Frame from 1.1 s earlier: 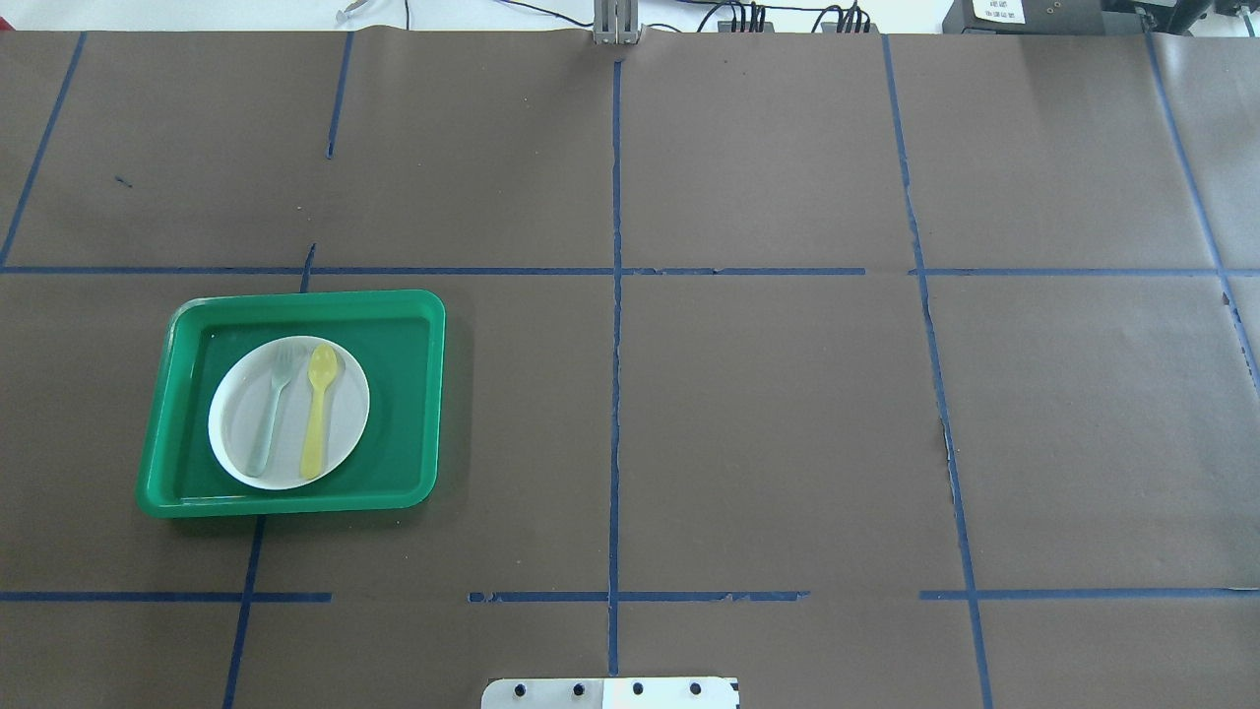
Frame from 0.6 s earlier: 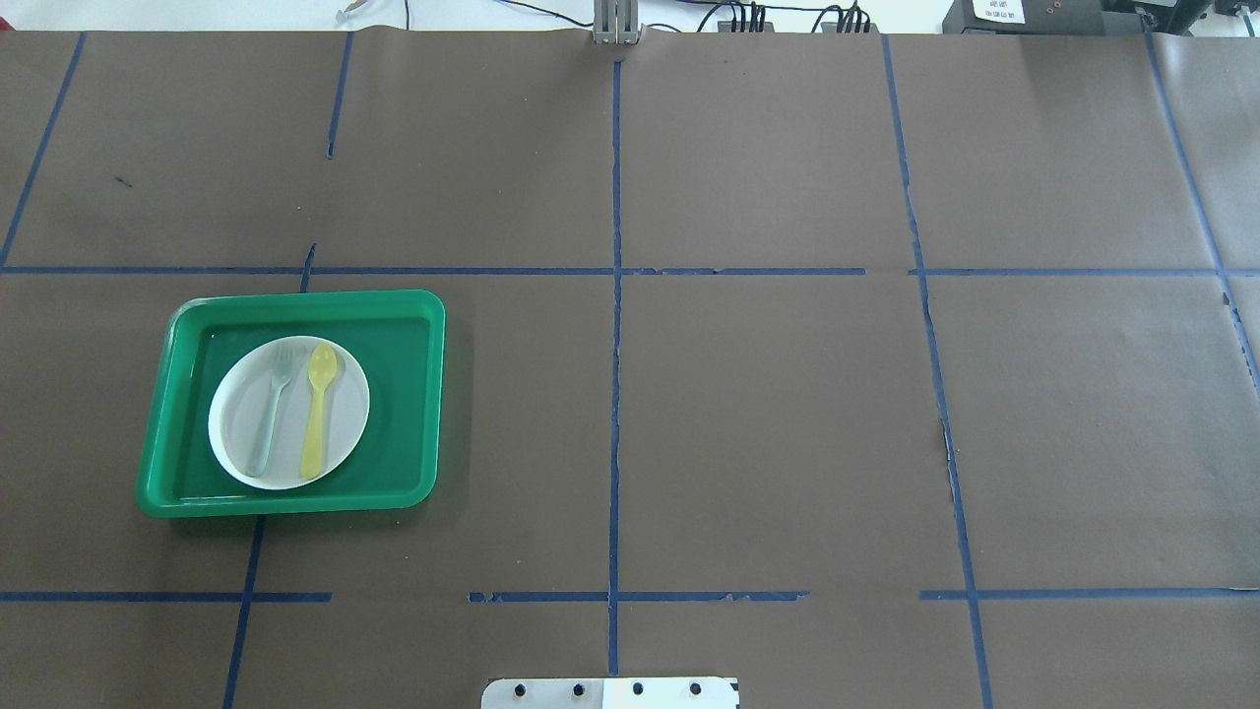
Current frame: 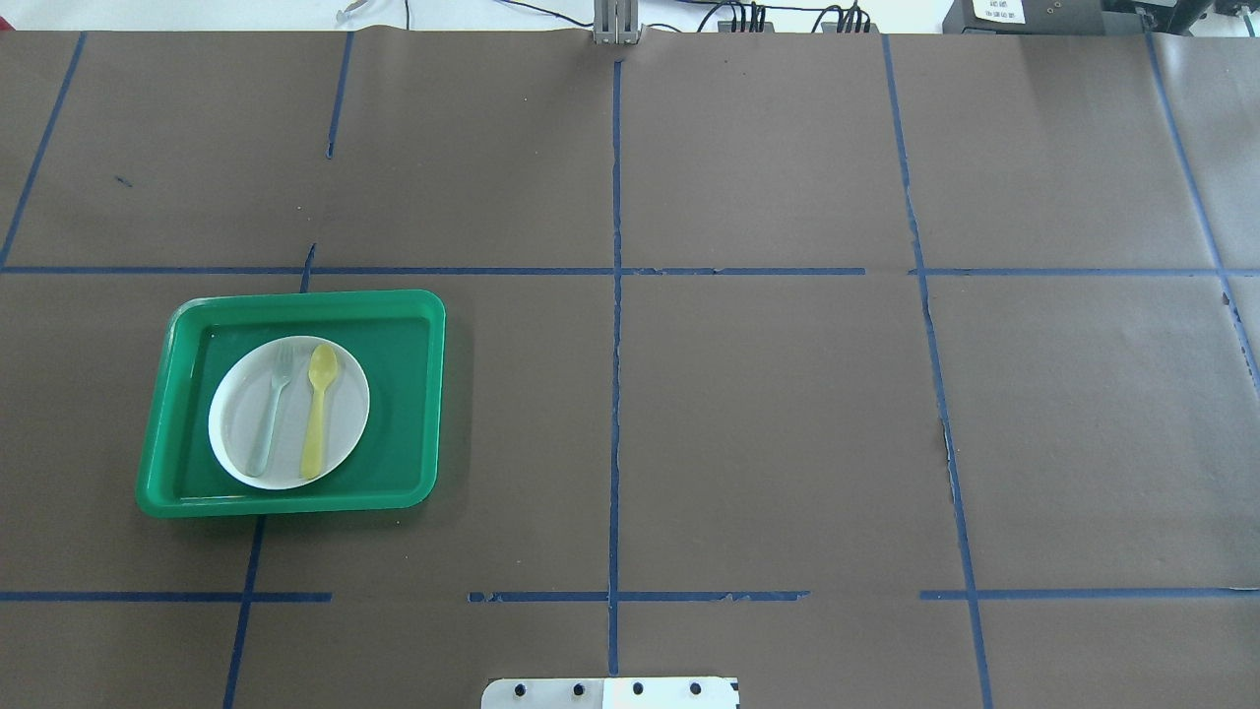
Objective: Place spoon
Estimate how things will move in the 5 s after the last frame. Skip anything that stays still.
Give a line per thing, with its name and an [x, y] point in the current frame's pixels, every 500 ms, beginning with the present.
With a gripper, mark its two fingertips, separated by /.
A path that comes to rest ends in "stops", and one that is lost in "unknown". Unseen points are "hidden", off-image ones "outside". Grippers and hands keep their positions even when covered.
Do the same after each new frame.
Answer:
yellow plastic spoon: [317, 408] [317, 408] [317, 408] [317, 408] [317, 408] [317, 408] [317, 408] [317, 403] [328, 393] [382, 388] [398, 396]
robot's left gripper: outside [49, 283]/[123, 297] [227, 339]/[298, 346] [274, 381]/[336, 383] [306, 405]/[339, 405] [311, 411]/[344, 410] [312, 412]/[340, 412] [317, 409]/[330, 409] [343, 381]/[356, 381] [385, 392]/[398, 392] [355, 387]/[422, 385]

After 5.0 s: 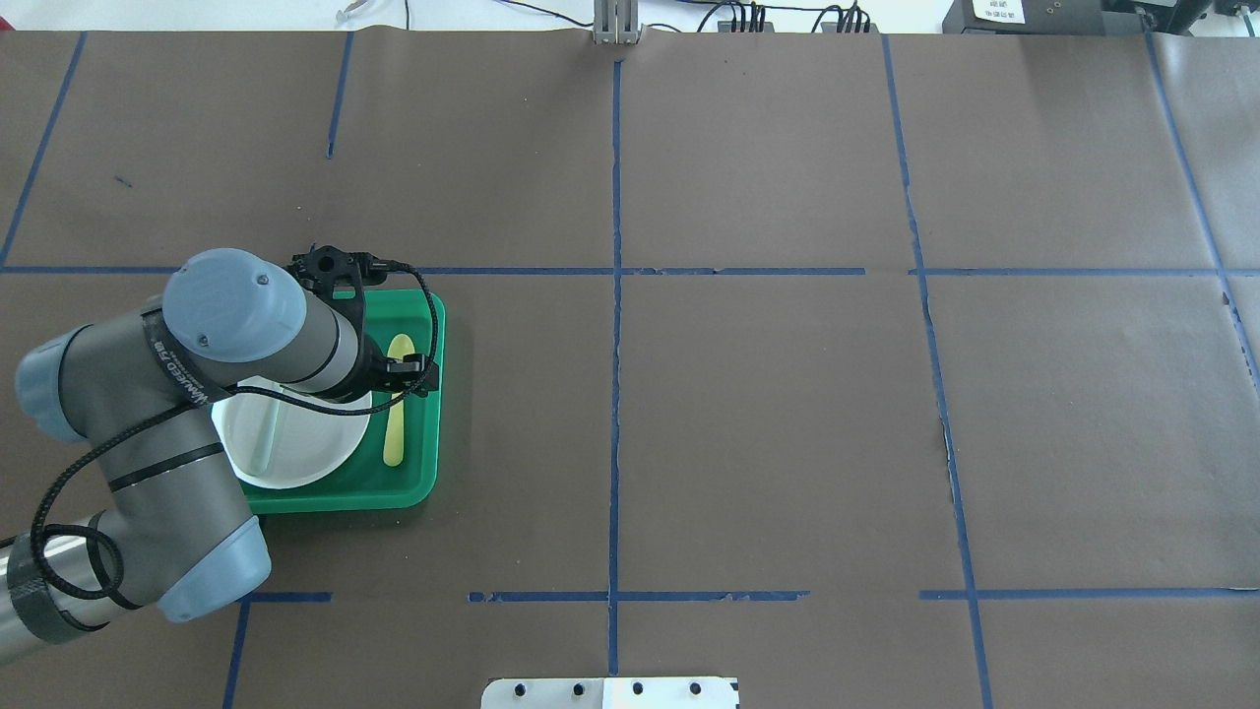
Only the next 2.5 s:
robot's left gripper: [359, 389]/[421, 387] [244, 295]/[327, 298] outside/[23, 205] outside outside outside

